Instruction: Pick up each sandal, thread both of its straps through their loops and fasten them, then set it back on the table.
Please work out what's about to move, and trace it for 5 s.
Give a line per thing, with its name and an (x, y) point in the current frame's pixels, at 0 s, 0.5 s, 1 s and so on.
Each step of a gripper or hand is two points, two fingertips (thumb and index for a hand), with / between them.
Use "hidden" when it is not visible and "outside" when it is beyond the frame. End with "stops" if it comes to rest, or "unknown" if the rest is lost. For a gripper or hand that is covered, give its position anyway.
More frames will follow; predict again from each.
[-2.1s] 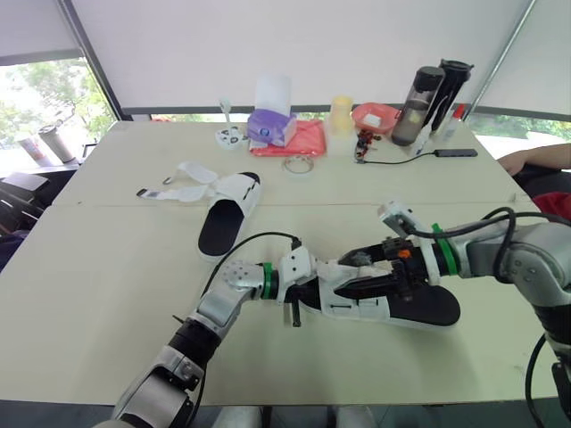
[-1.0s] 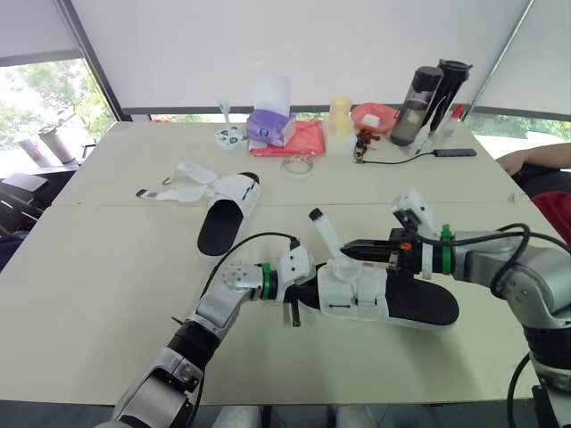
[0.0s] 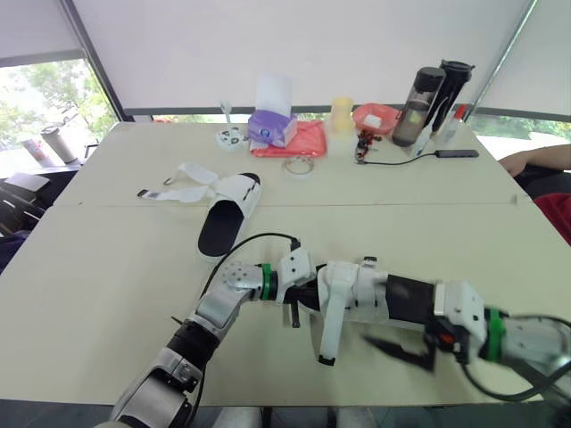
right gripper: (361, 337)/(386, 285) (340, 343)/(360, 309) (319, 349)/(333, 333) (325, 317)/(331, 313) (333, 282)/(337, 280) (336, 281)/(340, 279) (322, 289)/(327, 286) (321, 290)/(325, 287) (325, 292)/(329, 289) (329, 293)/(332, 291) (330, 298)/(334, 295)

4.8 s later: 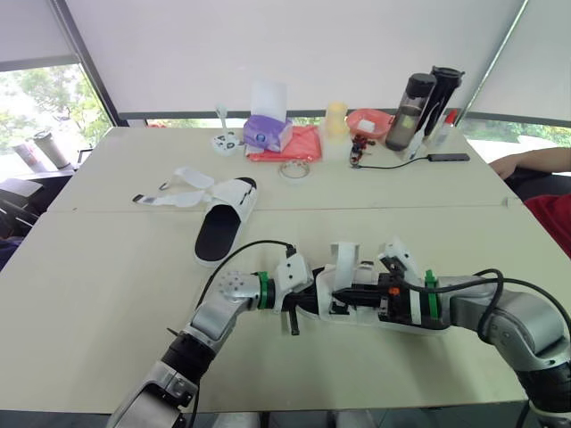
right gripper: (331, 294)/(335, 292) (330, 304)/(333, 301) (327, 309)/(333, 303) (323, 296)/(339, 279) (327, 290)/(334, 284) (338, 309)/(344, 300) (349, 334)/(358, 317) (343, 339)/(354, 321) (335, 336)/(343, 322) (330, 329)/(331, 323) (335, 370)/(335, 365)

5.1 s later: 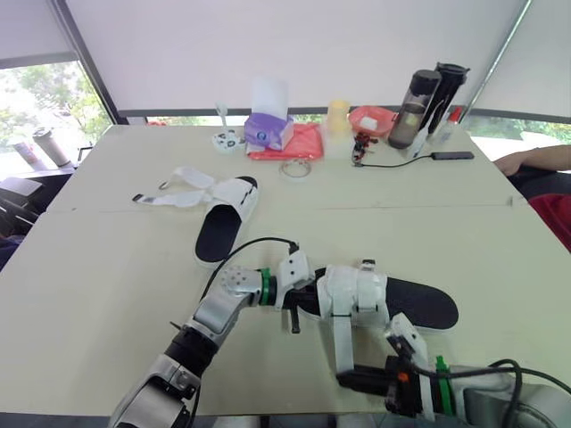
right gripper: (337, 381)/(336, 375) (334, 385)/(332, 379) (335, 329)/(336, 322) (324, 279)/(327, 274) (324, 261)/(330, 254) (325, 271)/(337, 245) (326, 262)/(334, 245) (327, 249)/(329, 246) (330, 241)/(331, 237) (332, 247)/(333, 243) (334, 258)/(341, 242)

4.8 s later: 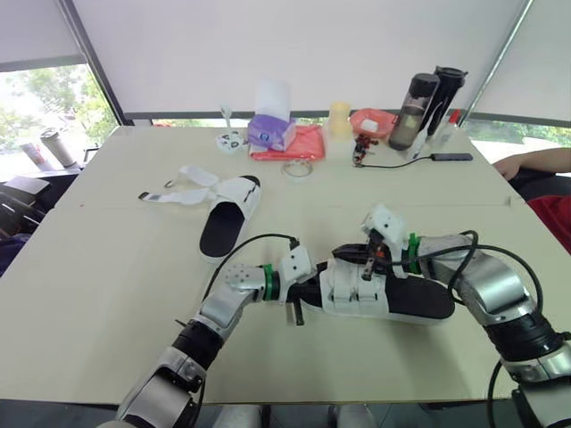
white sandal with black insole: (374, 291) (377, 293) (375, 293) (371, 293) (366, 292) (366, 284) (391, 249) (415, 215) (435, 228) (455, 241) (457, 243)
white sandal with black insole: (228, 218) (231, 218) (228, 218) (223, 219) (217, 219) (212, 218) (212, 216) (211, 214) (208, 216) (204, 218) (203, 219)
left gripper: (337, 288)/(337, 293) (339, 289)/(339, 294) (336, 290)/(336, 295) (332, 289)/(332, 295) (320, 289)/(320, 294) (286, 291)/(286, 294) (285, 288)/(285, 291) (285, 284)/(285, 288) (285, 277)/(285, 281) (285, 270)/(285, 273) (251, 227)/(257, 233)
right gripper: (332, 253)/(333, 250) (338, 265)/(353, 230) (369, 245)/(384, 237) (365, 267)/(377, 260) (360, 284)/(370, 280) (358, 273)/(363, 273) (379, 228)/(383, 230) (400, 182)/(402, 186) (416, 192)/(418, 197) (432, 203)/(434, 207) (372, 256)/(386, 250)
human hand: (508, 179)/(492, 173) (510, 181)/(494, 175) (510, 178)/(494, 172) (505, 174)/(489, 168) (499, 169)/(484, 164) (495, 162)/(480, 157) (497, 160)/(482, 155) (499, 158)/(484, 152) (492, 157)/(477, 152) (486, 156)/(471, 152) (480, 157)/(466, 152)

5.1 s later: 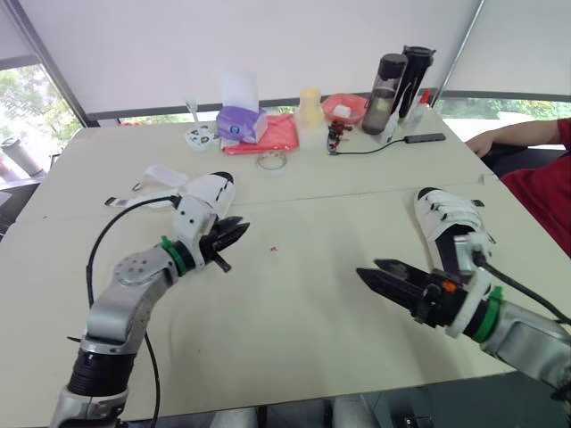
white sandal with black insole: (456, 243) (471, 249) (463, 245) (460, 243) (459, 243) (459, 243) (459, 243) (456, 243) stops
white sandal with black insole: (203, 219) (213, 213) (208, 214) (205, 214) (244, 228) (269, 258) (276, 272) (278, 278) stops
left gripper: (243, 217)/(250, 224) (197, 172)/(200, 187) (213, 177)/(216, 192) (226, 181)/(227, 189) (267, 207)/(265, 212) (290, 246)/(287, 250) (302, 260)/(299, 264) (300, 256)/(296, 268) (282, 244)/(280, 267) (263, 242)/(271, 264) (244, 240)/(262, 261)
right gripper: (356, 269)/(373, 260) (305, 259)/(327, 233) (304, 253)/(329, 230) (309, 240)/(335, 220) (347, 236)/(369, 220) (359, 253)/(379, 235) (356, 269)/(376, 248) (353, 278)/(367, 259) (345, 280)/(350, 268) (330, 282)/(333, 273) (315, 284)/(316, 278)
human hand: (479, 157)/(465, 152) (500, 161)/(484, 156) (490, 159)/(475, 154) (485, 158)/(470, 153) (483, 158)/(468, 153) (484, 159)/(469, 154) (483, 160)/(468, 155) (481, 160)/(466, 155) stops

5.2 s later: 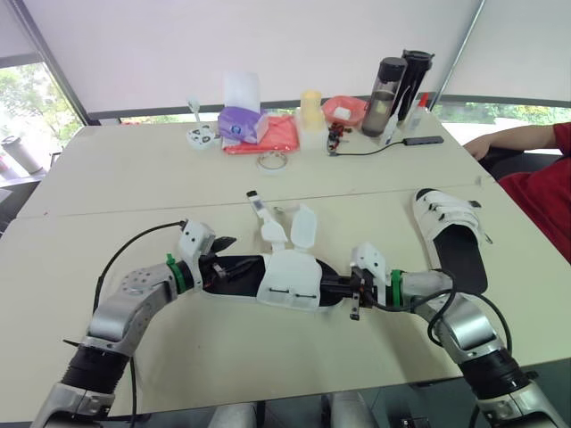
white sandal with black insole: (273, 278) (273, 288) (274, 295) (274, 294) (275, 294) (277, 295) (271, 295) stops
left gripper: (236, 239)/(259, 259) (238, 248)/(258, 272) (240, 255)/(258, 281) (239, 256)/(257, 282) (239, 256)/(258, 280) (239, 257)/(260, 278) (236, 258)/(256, 278) (238, 234)/(254, 241) (271, 238)/(270, 241) (276, 235)/(276, 238) (282, 232)/(281, 236)
right gripper: (309, 285)/(309, 280) (308, 300)/(308, 294) (309, 310)/(309, 305) (307, 303)/(307, 298) (313, 301)/(315, 298) (326, 307)/(328, 304) (318, 305)/(319, 301) (310, 304)/(311, 299) stops
human hand: (477, 160)/(463, 155) (477, 162)/(463, 157) (479, 165)/(464, 159) (476, 166)/(462, 160) (477, 167)/(462, 162) (481, 169)/(465, 164) (471, 169)/(457, 163) (466, 167)/(451, 161) (469, 166)/(455, 160) (469, 163)/(457, 159) (469, 161)/(460, 158)

